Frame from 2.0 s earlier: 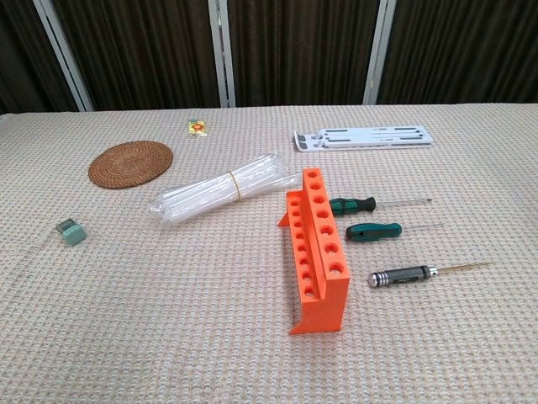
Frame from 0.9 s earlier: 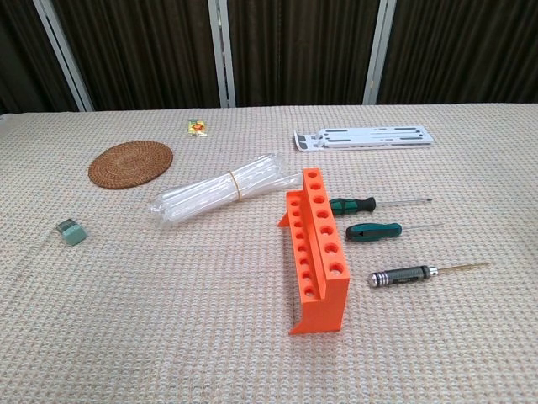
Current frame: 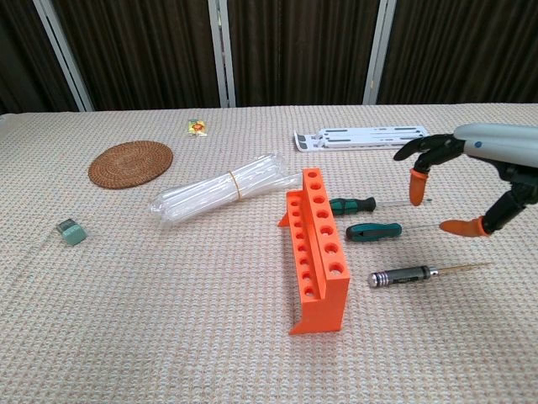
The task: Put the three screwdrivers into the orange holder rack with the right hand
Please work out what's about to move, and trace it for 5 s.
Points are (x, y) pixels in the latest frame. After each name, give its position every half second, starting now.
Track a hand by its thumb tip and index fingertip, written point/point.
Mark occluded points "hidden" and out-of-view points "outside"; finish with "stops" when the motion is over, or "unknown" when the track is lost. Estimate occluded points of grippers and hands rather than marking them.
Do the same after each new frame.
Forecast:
gray and silver screwdriver: (415, 274) (415, 274) (415, 274) (415, 274) (415, 274) (415, 274) (412, 259) (405, 230) (386, 197) (363, 156) (352, 141)
right robot hand: (440, 226)/(415, 205) (422, 247)/(397, 231) (390, 271)/(367, 256) (393, 278)/(369, 262) (390, 284)/(368, 270) (390, 287)/(373, 272) (393, 272)/(378, 261) (397, 227)/(383, 213) (395, 172)/(377, 153) (384, 118)/(361, 98) (372, 101)/(347, 82)

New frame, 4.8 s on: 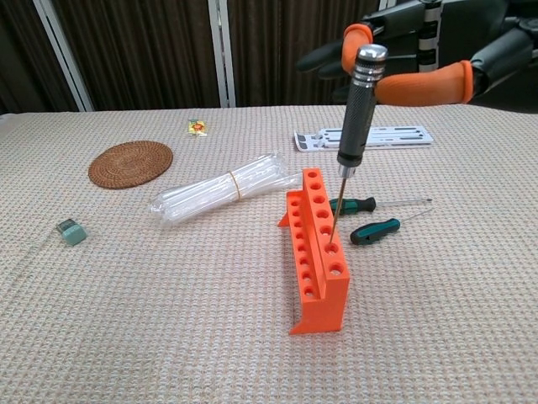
gray and silver screwdriver: (354, 130) (348, 156) (350, 171) (351, 192) (341, 220) (333, 243) (335, 247) (337, 246) (329, 246) (328, 248) (337, 248)
orange holder rack: (317, 255) (317, 255) (317, 255) (317, 255) (317, 255) (317, 255) (318, 256) (322, 255) (317, 255) (317, 255) (328, 255)
right robot hand: (376, 90)/(351, 70) (366, 118)/(340, 100) (368, 135)/(344, 117) (367, 158)/(345, 141) (352, 190)/(332, 172) (340, 218)/(322, 198) (340, 224)/(322, 205) (338, 221)/(321, 203) (331, 224)/(314, 205) (329, 227)/(312, 208) (328, 232)/(312, 214)

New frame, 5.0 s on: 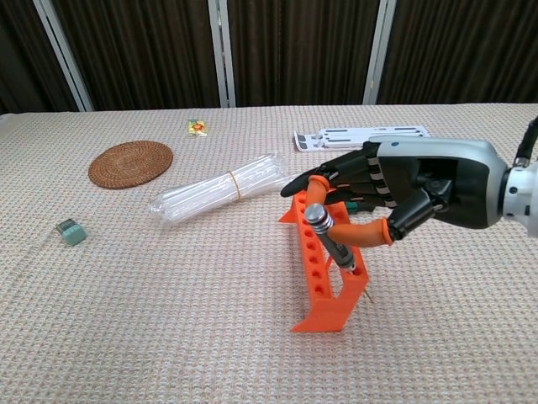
gray and silver screwdriver: (337, 248) (338, 248) (324, 259) (314, 265) stops
orange holder rack: (328, 255) (328, 255) (321, 256) stops
right robot hand: (328, 232)/(312, 214) (330, 232)/(314, 214) (329, 236)/(308, 211) (335, 219)/(302, 183) (361, 187)/(328, 150) (392, 178)/(359, 147) (390, 197)/(357, 174) (393, 220)/(363, 201) (390, 236)/(362, 219) (384, 244)/(361, 229) (380, 247)/(364, 236)

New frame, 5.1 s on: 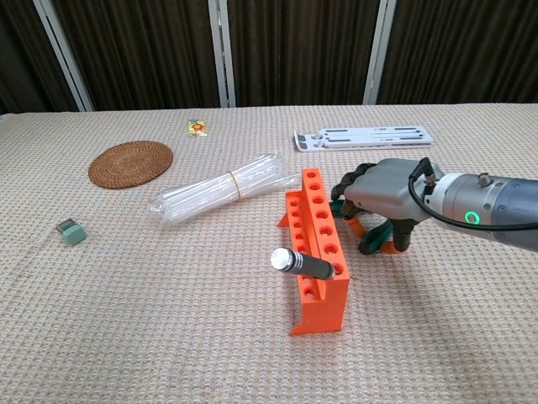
teal screwdriver with thin shaft: (382, 231) (383, 225) (369, 197) (348, 132) (336, 125) (335, 137) (336, 150) (333, 178) (329, 201) (324, 203) (319, 205)
right robot hand: (379, 247)/(363, 237) (376, 233)/(360, 219) (366, 195)/(352, 173) (356, 113)/(338, 96) (348, 104)/(325, 89) (345, 118)/(324, 104) (345, 134)/(325, 120) (340, 166)/(321, 149) (336, 193)/(316, 175) (340, 194)/(307, 167) (363, 164)/(312, 107)

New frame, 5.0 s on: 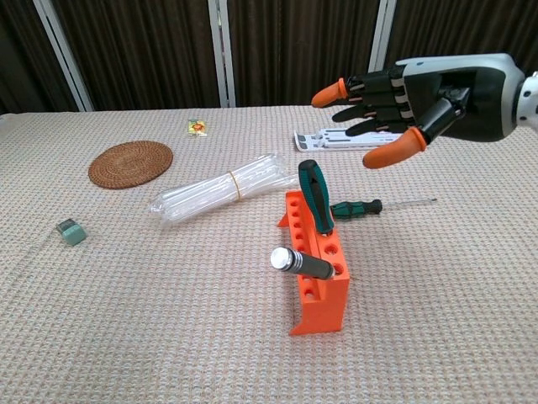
green and black screwdriver: (371, 207) (371, 207) (371, 207) (371, 207) (370, 207) (370, 208) (369, 207) (365, 195) (360, 163) (347, 105) (329, 60)
right robot hand: (364, 162)/(313, 104) (379, 157)/(349, 129) (365, 174)/(331, 150) (367, 196)/(338, 176) (368, 213)/(343, 195) (367, 221)/(345, 203) (366, 220)/(348, 203) (363, 205)/(350, 189) (356, 171)/(349, 148) (341, 107)/(335, 87) (323, 59)/(316, 44)

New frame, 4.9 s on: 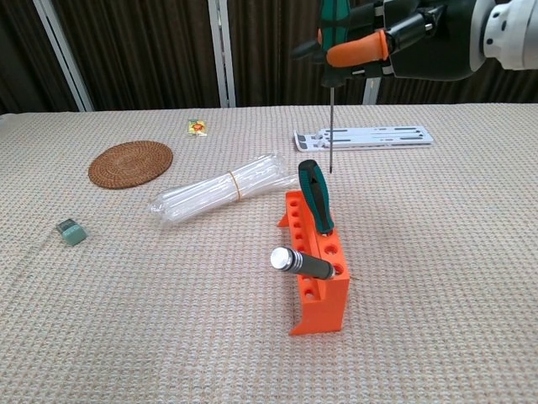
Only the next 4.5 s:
green and black screwdriver: (334, 57) (308, 72) (309, 82) (312, 97) (314, 115) (311, 141) (310, 147) (296, 173) stops
right robot hand: (328, 56)/(320, 40) (302, 71)/(298, 57) (303, 82)/(300, 67) (306, 97)/(303, 82) (308, 115)/(305, 100) (305, 142)/(302, 125) (303, 148)/(298, 130) (303, 146)/(286, 130) (319, 102)/(298, 82) (406, 88)/(379, 61)

